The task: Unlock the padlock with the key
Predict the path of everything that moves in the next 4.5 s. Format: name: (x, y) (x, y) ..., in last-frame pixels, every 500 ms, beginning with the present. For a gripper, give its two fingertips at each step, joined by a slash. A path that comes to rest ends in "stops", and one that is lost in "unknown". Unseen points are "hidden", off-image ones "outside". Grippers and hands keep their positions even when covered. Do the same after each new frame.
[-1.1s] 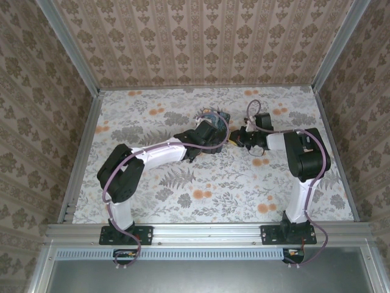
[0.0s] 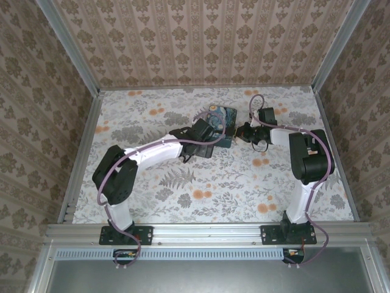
small blue padlock: (235, 135) (236, 130) (243, 133) (228, 150) (213, 166) (202, 178) stops
robot's left gripper: (188, 144)/(207, 149) (187, 144)/(207, 150) (183, 144)/(203, 149) (173, 141)/(195, 145) (168, 140)/(190, 143) (167, 142)/(189, 146) (155, 137)/(178, 138) (130, 130)/(155, 130) (105, 142)/(128, 137) (116, 141)/(137, 140)
robot's right gripper: (235, 134)/(236, 135) (236, 129)/(237, 129) (243, 135)/(244, 135) (223, 155)/(223, 156) (198, 191)/(198, 191) (202, 178)/(210, 180) (233, 151)/(248, 157) (270, 131)/(290, 139) (273, 134)/(295, 139) (264, 139)/(285, 141)

